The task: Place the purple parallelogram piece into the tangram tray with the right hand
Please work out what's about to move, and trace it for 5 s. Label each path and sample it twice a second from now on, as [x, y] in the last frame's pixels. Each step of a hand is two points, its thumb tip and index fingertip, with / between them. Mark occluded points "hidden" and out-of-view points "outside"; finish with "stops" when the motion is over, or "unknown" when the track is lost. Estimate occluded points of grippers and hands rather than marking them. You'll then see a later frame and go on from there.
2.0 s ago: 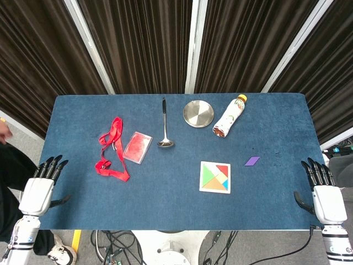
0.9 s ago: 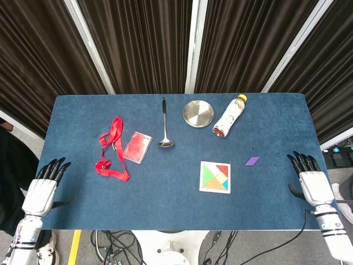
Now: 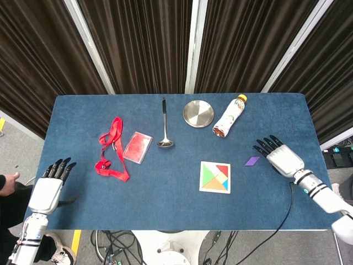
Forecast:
purple parallelogram piece: [252, 161] [252, 161] [252, 161] [252, 162] [254, 163] [256, 162] [249, 167] [242, 172] [233, 172] [222, 170] [217, 167]
left robot hand: [77, 197]/[76, 163] [77, 196]/[77, 163] [78, 196]/[77, 163] [78, 197]/[78, 163] [78, 197]/[79, 163] [78, 197]/[78, 163] [75, 197]/[74, 163] [71, 198]/[69, 164] [69, 199]/[67, 165] stops
right robot hand: [271, 165]/[253, 146] [262, 167]/[245, 150] [258, 167]/[245, 154] [257, 166]/[248, 156] [258, 166]/[251, 158] [260, 165]/[254, 157] [253, 170]/[247, 160] [246, 175]/[241, 165] [237, 175]/[233, 165] [227, 174]/[223, 163] [222, 171]/[218, 161]
human hand: [19, 174]/[14, 187] [11, 164]/[13, 169] [9, 143]/[15, 141] [15, 153]/[22, 150] [14, 175]/[20, 172] [11, 181]/[18, 179] [14, 164]/[21, 161] [14, 166]/[20, 164] [9, 184]/[15, 182] [11, 171]/[16, 170] [17, 156]/[22, 154]

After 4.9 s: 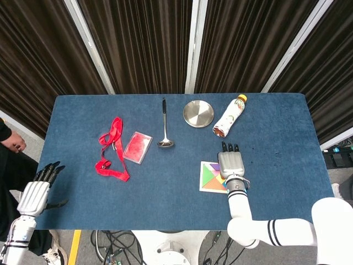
purple parallelogram piece: [218, 167] [215, 167] [212, 167] [211, 167] [211, 167] [211, 167] [211, 167] [211, 166] [209, 165] [209, 165] [212, 165]
right robot hand: [222, 171]/[218, 161] [220, 171]/[217, 160] [218, 171]/[214, 159] [216, 171]/[213, 149] [214, 169]/[211, 141] [213, 168]/[210, 141] [215, 171]/[211, 144] [214, 169]/[210, 143] [212, 167]/[208, 140] [201, 162]/[197, 137] [206, 163]/[202, 137]
human hand: [17, 152]/[22, 150] [15, 166]/[21, 164] [9, 194]/[16, 192] [16, 170]/[22, 169] [19, 150]/[25, 149] [12, 188]/[19, 185] [10, 179]/[16, 178] [15, 149]/[20, 149] [18, 157]/[24, 156] [9, 188]/[15, 187] [11, 171]/[17, 171]

